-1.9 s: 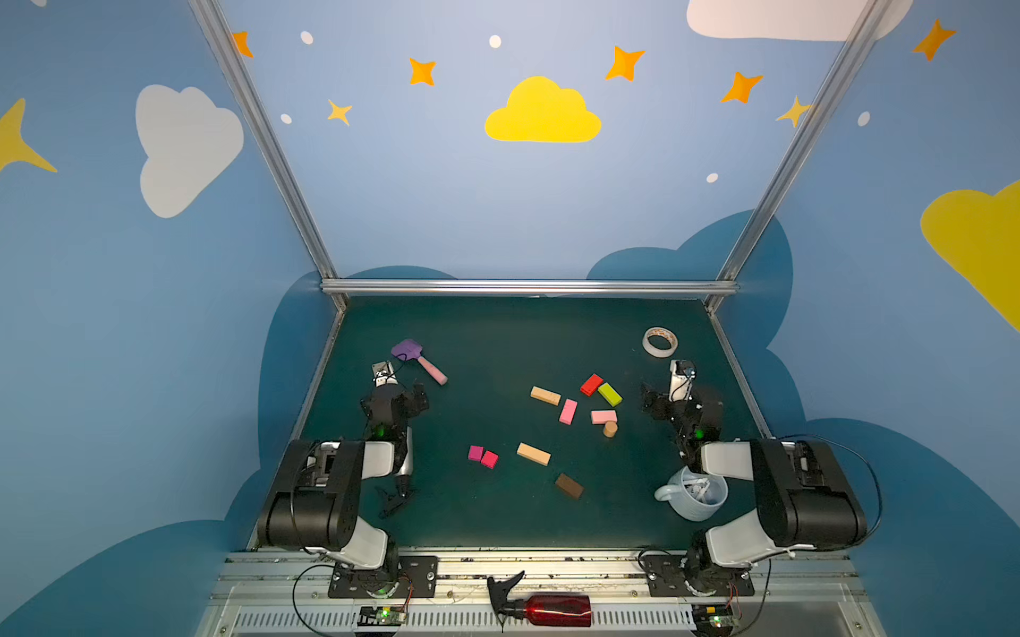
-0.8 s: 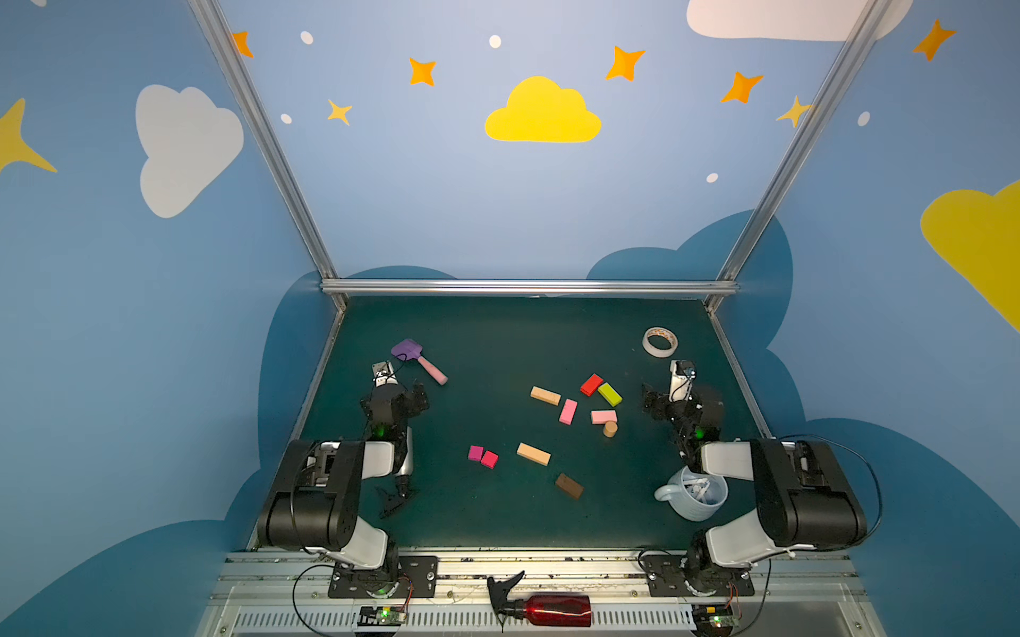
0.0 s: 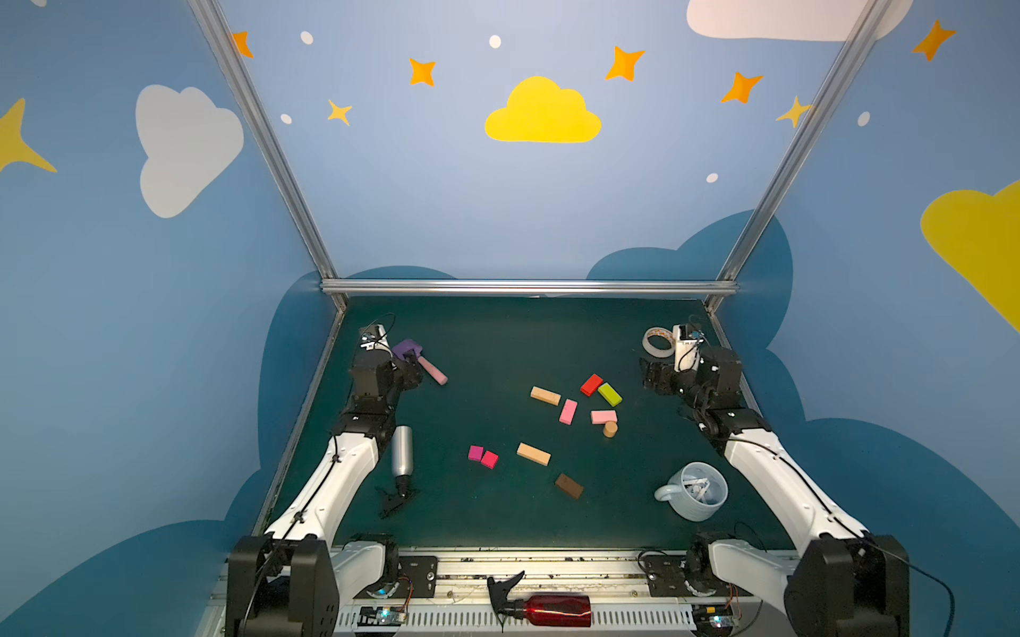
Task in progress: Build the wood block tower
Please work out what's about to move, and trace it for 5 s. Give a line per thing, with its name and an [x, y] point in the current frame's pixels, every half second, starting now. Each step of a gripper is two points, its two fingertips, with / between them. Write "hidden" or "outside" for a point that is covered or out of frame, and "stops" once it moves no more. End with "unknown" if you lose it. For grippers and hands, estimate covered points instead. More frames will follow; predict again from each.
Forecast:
left gripper: [414, 360]/[422, 379] [482, 353]/[484, 374] [535, 366]/[532, 385] [532, 379]/[531, 395] stops
right gripper: [642, 360]/[644, 382] [613, 368]/[614, 390] [582, 379]/[585, 398] [561, 384]/[563, 401] stops

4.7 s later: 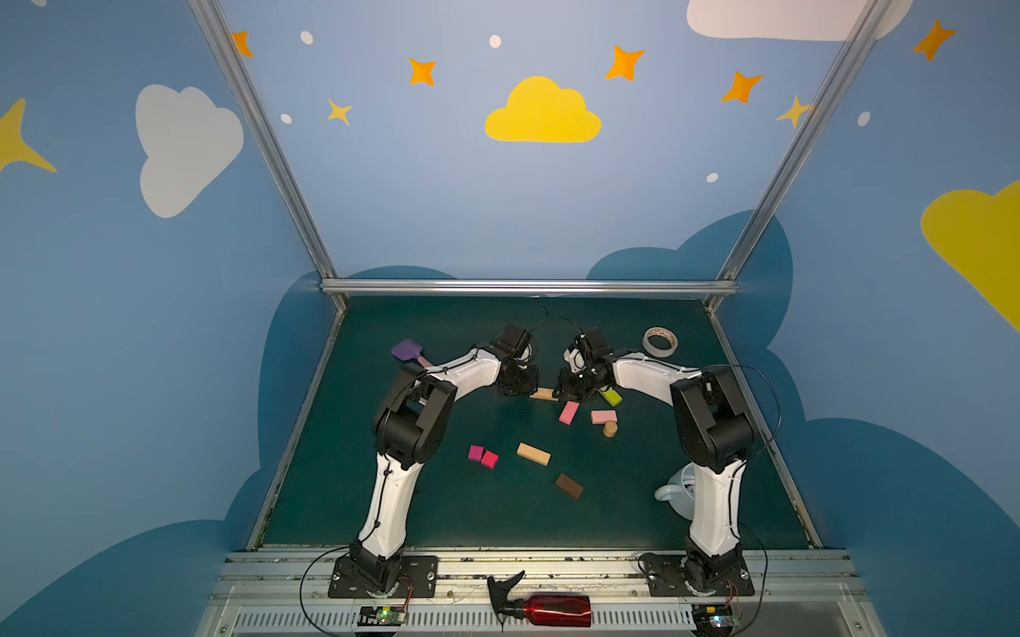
left gripper: [537, 384]/[534, 397] [535, 384]/[532, 397] [533, 384]/[531, 397] [531, 383]/[529, 397] [526, 375]/[523, 392] [534, 414]/[528, 433] [546, 449]/[537, 467] [549, 453]/[540, 471] [546, 451]/[539, 469] stops
right gripper: [558, 385]/[556, 400] [556, 385]/[554, 399] [553, 384]/[552, 399] [551, 384]/[549, 398] [552, 376]/[549, 388] [564, 358]/[563, 370] [576, 351]/[576, 363] stops

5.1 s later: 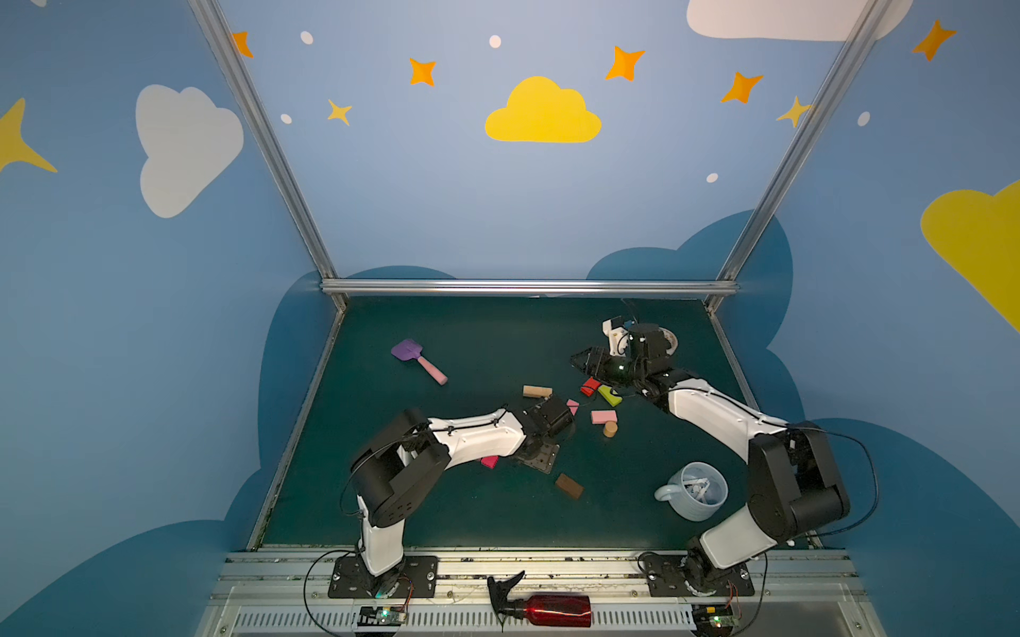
left gripper: [539, 447]/[532, 463] [538, 448]/[532, 462] [538, 449]/[532, 461] [537, 449]/[532, 460] [539, 427]/[535, 438] [539, 411]/[537, 422] [539, 406]/[537, 417] [539, 402]/[537, 413] stops
right gripper: [572, 354]/[572, 365] [572, 354]/[572, 365] [572, 354]/[572, 365] [572, 354]/[572, 365] [576, 353]/[576, 364] [581, 353]/[581, 364] [587, 354]/[587, 366] [592, 355]/[592, 366] stops

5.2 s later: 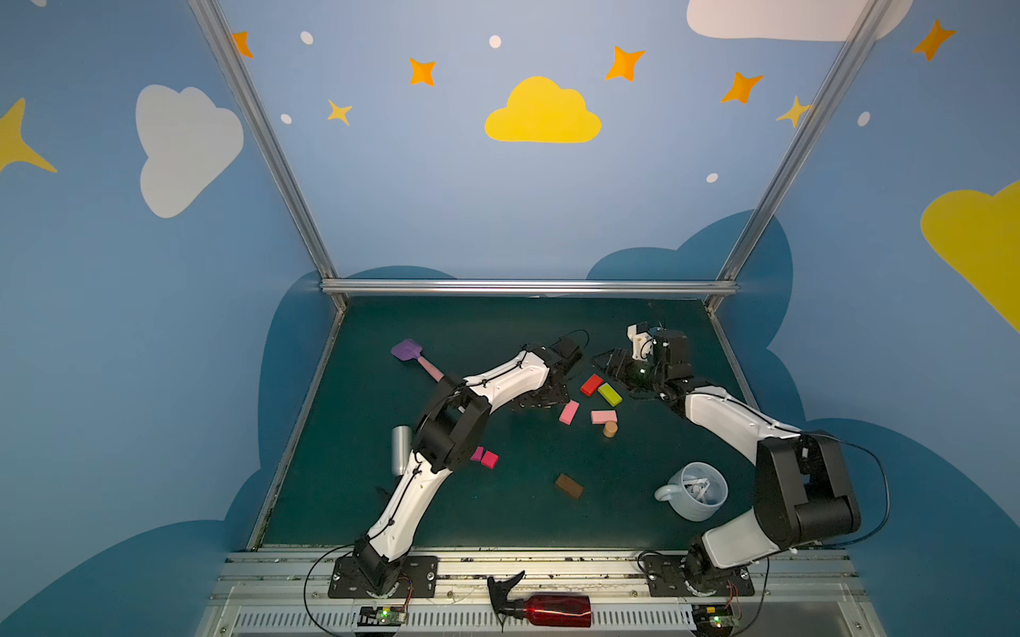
right gripper: [596, 355]/[596, 366] [579, 353]/[580, 363] [561, 351]/[564, 360] [555, 364]/[560, 371] [552, 374]/[557, 381] [550, 377]/[555, 384] stops

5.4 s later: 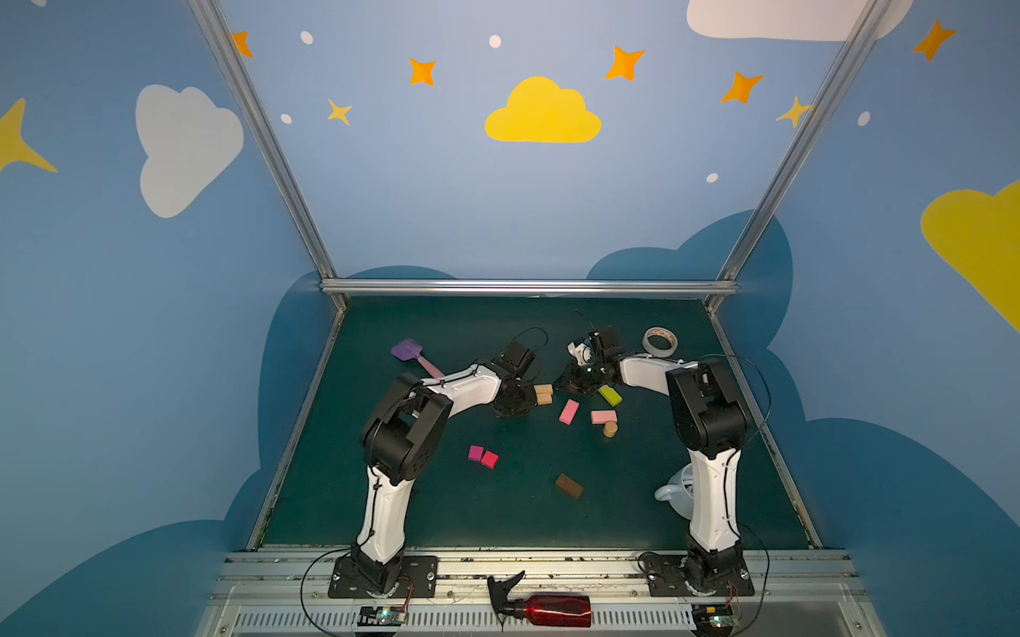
left gripper: [531, 400]/[524, 408] [531, 398]/[524, 406] [530, 396]/[524, 405] [530, 395]/[523, 404] [533, 393]/[526, 403] [554, 395]/[544, 402] [578, 406]/[560, 404] stops
right gripper: [555, 384]/[559, 390] [555, 384]/[559, 390] [556, 384]/[561, 390] [557, 384]/[562, 390] [562, 379]/[566, 386] [585, 364]/[588, 375] [617, 384]/[621, 397] [625, 392]/[630, 404] stops

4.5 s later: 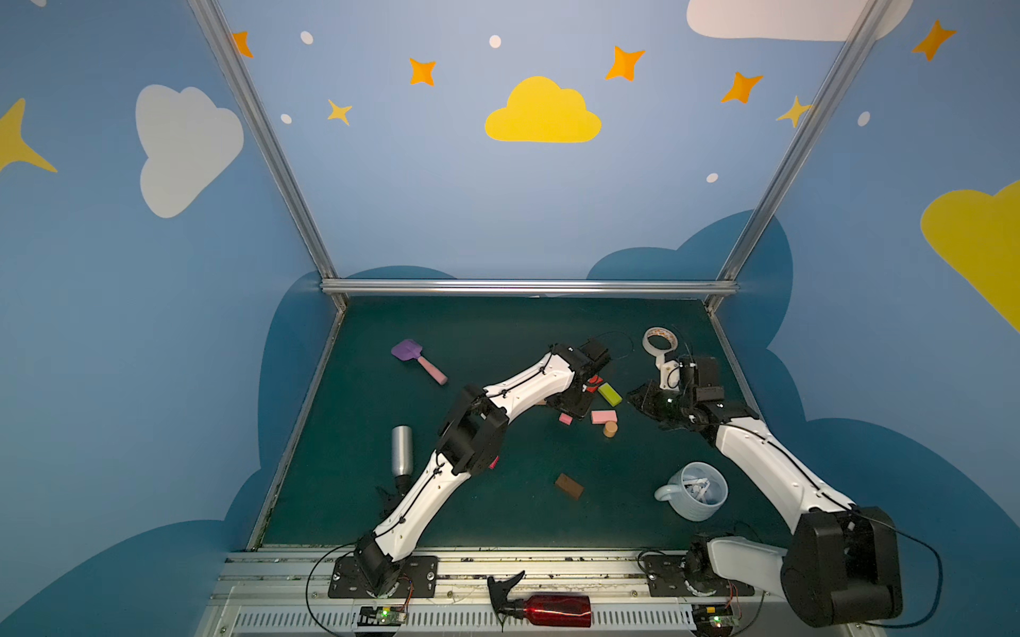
pink rectangular block: [569, 411] [569, 411] [568, 411] [565, 405] [549, 387] [535, 382] [532, 386] stops
left gripper: [580, 411]/[559, 406] [579, 412]/[559, 407] [576, 412]/[560, 408] [573, 407]/[559, 402] [557, 388]/[542, 385] [543, 382]/[527, 381] [540, 386]/[524, 385] stops

